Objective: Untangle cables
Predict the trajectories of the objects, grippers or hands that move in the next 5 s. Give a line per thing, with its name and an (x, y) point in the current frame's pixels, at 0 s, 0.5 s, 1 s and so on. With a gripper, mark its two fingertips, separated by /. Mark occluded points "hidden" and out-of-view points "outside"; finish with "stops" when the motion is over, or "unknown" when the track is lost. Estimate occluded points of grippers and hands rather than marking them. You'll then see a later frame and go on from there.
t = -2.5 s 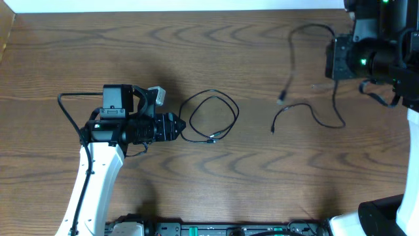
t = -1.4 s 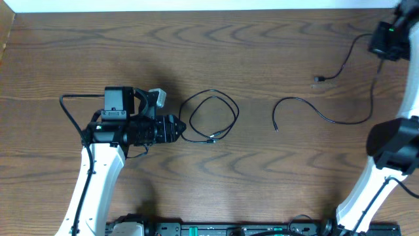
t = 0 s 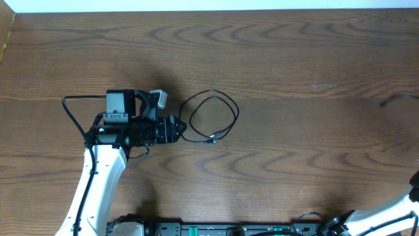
thick black cable: (402, 99) hidden hidden hidden hidden hidden (411, 123) stops
left gripper: (187, 125)/(187, 127) (187, 119)/(187, 122) (187, 119)/(187, 122) (190, 120)/(190, 123) (191, 120)/(191, 123) (191, 124)/(191, 127) (191, 123)/(191, 126) (191, 121)/(191, 124) (192, 124)/(192, 127) (193, 136)/(193, 139) (195, 142)/(195, 145)
right gripper: outside outside outside outside outside outside outside outside (399, 30)/(402, 37) (380, 21)/(386, 29) (379, 34)/(382, 42)

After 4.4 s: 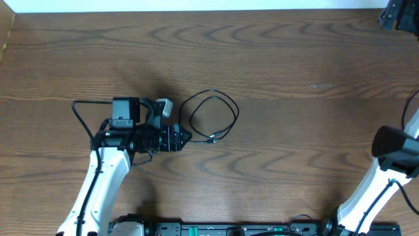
thin black USB cable: (210, 117) (210, 117) (210, 117) (210, 117) (210, 117) (210, 117) (210, 117) (210, 117) (210, 117) (212, 117) (224, 120)
left gripper: (192, 134)/(192, 137) (195, 142)/(195, 145) (196, 142)/(196, 144) (196, 139)/(196, 142) (196, 131)/(196, 133) (199, 128)/(199, 131) (203, 132)/(203, 135) (206, 127)/(206, 130) (197, 122)/(197, 125) (198, 118)/(198, 122) (202, 124)/(202, 126)
right gripper: (380, 20)/(386, 28) (380, 26)/(384, 33) (376, 66)/(375, 76) (325, 114)/(325, 136) (281, 133)/(296, 154) (266, 139)/(283, 158) (274, 134)/(287, 152) stops

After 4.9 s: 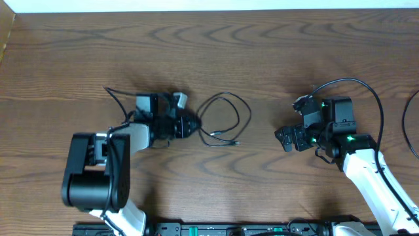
left gripper: (201, 121)/(201, 124) (206, 133)/(206, 136) (209, 129)/(209, 132) (212, 124)/(212, 127) (205, 127)/(205, 131) (200, 132)/(200, 135) (202, 132)/(201, 136) (209, 136)/(208, 139) (218, 139)/(216, 143) (224, 141)/(222, 146) (234, 136)/(233, 147)
right gripper: (274, 134)/(287, 151) (274, 134)/(287, 151) (273, 128)/(284, 146) (268, 126)/(278, 143) (255, 119)/(262, 134) (244, 115)/(251, 129) (238, 115)/(245, 128) (239, 115)/(246, 127) (241, 114)/(245, 125) (242, 113)/(245, 125) (245, 112)/(248, 123)

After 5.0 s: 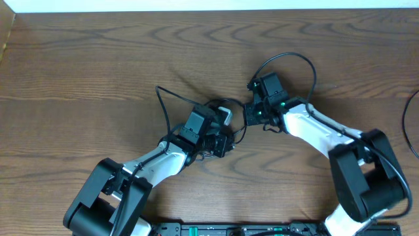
left gripper: (234, 136)/(233, 147) (239, 137)/(238, 143) (243, 136)/(241, 139) (246, 135)/(244, 138) (243, 132)/(242, 135) (242, 129)/(242, 132) (242, 126)/(242, 129) (237, 121)/(237, 124) (229, 115)/(230, 118) (220, 112)/(221, 114) (218, 109)/(219, 111)
right gripper: (245, 112)/(248, 123) (247, 113)/(249, 123) (247, 113)/(250, 124) (243, 113)/(248, 126) (243, 114)/(250, 126) (245, 112)/(253, 125) (248, 111)/(256, 122) (251, 114)/(264, 126) (250, 121)/(269, 133) (229, 136)/(256, 146) (217, 144)/(243, 152)

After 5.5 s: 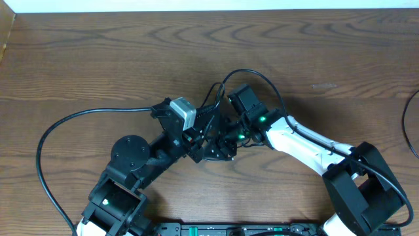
thin black USB cable: (220, 126) (217, 127) (211, 126) (233, 128) (255, 129) (263, 125) (267, 119) (283, 109) (294, 105) (304, 113) (301, 106)
left gripper: (216, 106)/(217, 108) (213, 106)/(214, 109) (200, 104)/(206, 108) (200, 110)/(205, 113) (200, 116)/(205, 118) (202, 121)/(206, 123) (203, 126)/(207, 127) (204, 127)/(208, 128) (206, 129)/(210, 131) (195, 136)/(201, 137) (192, 137)/(198, 139)
right gripper: (204, 151)/(229, 159) (204, 140)/(216, 147) (211, 142)/(214, 145) (238, 128)/(241, 131) (266, 114)/(268, 118) (276, 104)/(279, 109) (282, 96)/(285, 101) (299, 84)/(302, 90) (314, 79)/(316, 85) (328, 83)/(330, 88) (326, 77)/(328, 82)

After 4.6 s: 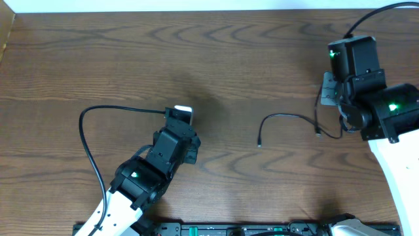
thin black USB cable: (306, 115) (300, 104) (295, 92) (292, 82) (276, 76) (282, 66) (318, 57) (326, 57) (335, 56) (338, 56) (353, 59)
left gripper: (192, 137)/(198, 139) (192, 137)/(198, 139) (192, 136)/(198, 138) (192, 136)/(198, 138) (192, 134)/(198, 136) (200, 127)/(206, 129) (204, 118)/(209, 120) (207, 113)/(213, 115) (210, 108)/(216, 110) (213, 107)/(218, 109) (218, 108)/(224, 110)
right gripper: (331, 84)/(333, 89) (324, 76)/(327, 81) (320, 66)/(322, 71) (314, 54)/(316, 59) (294, 52)/(296, 58) (308, 41)/(310, 46) (348, 33)/(349, 38) (361, 33)/(361, 38) (374, 33)/(374, 38) (379, 33)/(379, 38) (390, 34)/(390, 39)

